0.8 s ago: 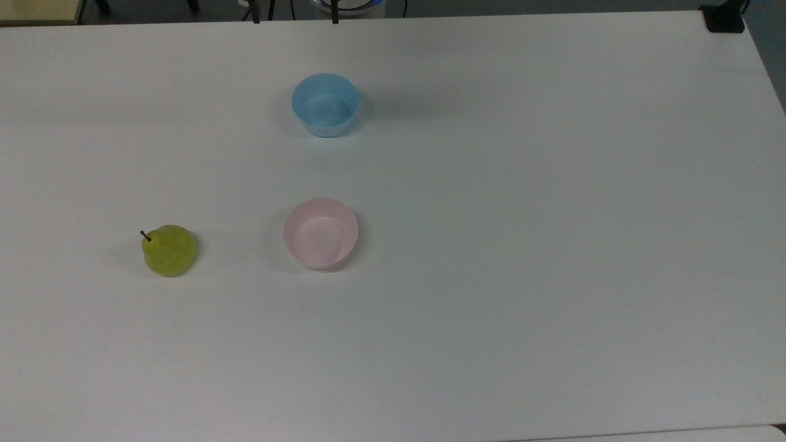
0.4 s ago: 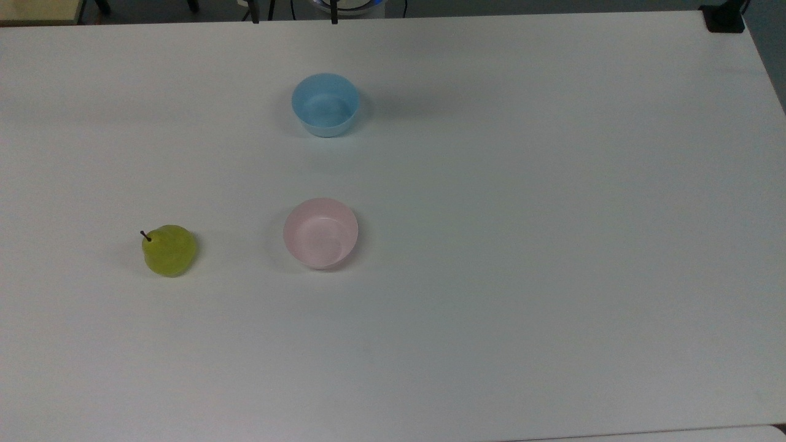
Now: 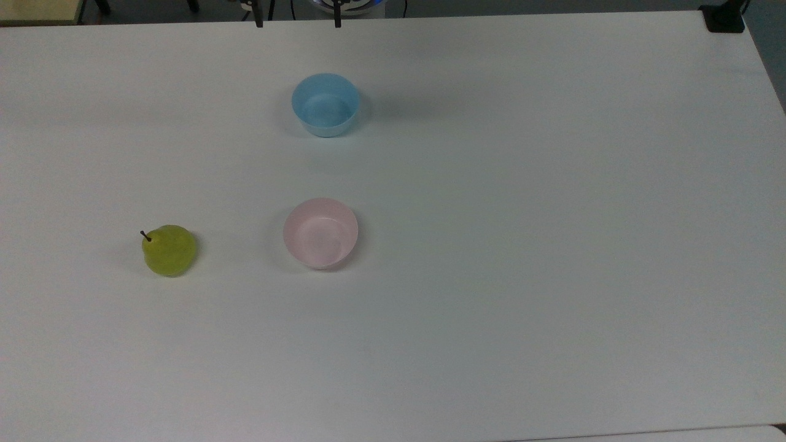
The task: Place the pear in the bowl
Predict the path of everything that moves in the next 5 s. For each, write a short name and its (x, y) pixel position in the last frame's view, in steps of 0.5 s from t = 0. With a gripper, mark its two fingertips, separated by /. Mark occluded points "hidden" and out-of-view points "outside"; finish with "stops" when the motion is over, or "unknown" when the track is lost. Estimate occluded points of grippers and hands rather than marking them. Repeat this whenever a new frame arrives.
green pear: (169, 250) (169, 250) (169, 250) (169, 250) (169, 250) (169, 251) (168, 252) (154, 249) (163, 238) (239, 220) (298, 211)
gripper: (262, 22)/(333, 22) (261, 52)/(330, 52) (220, 117)/(287, 121) (167, 172)/(231, 182) (146, 217)/(205, 228) (144, 242)/(200, 253) (148, 251)/(189, 259) (139, 250)/(181, 259) (131, 238)/(175, 247) (227, 212)/(272, 220) (278, 207)/(320, 218)

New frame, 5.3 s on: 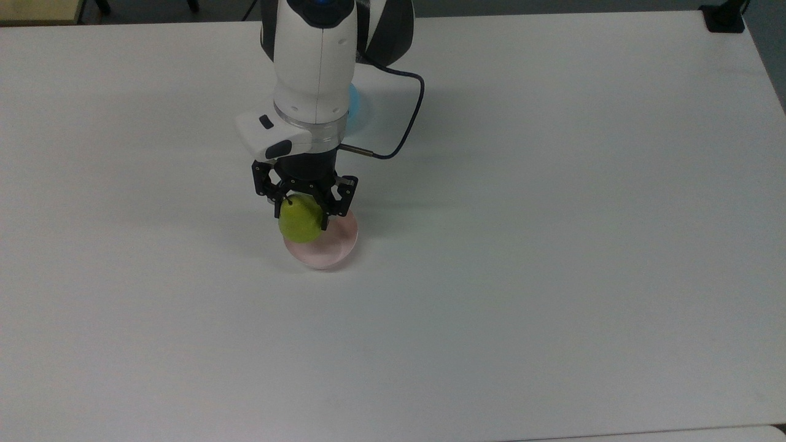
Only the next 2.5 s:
green pear: (302, 217) (311, 229) (323, 229) stops
gripper: (281, 215)/(322, 226) (291, 228)/(333, 238) (303, 228)/(343, 236) (296, 224)/(343, 234) (279, 185)/(334, 199) (285, 96)/(348, 103)

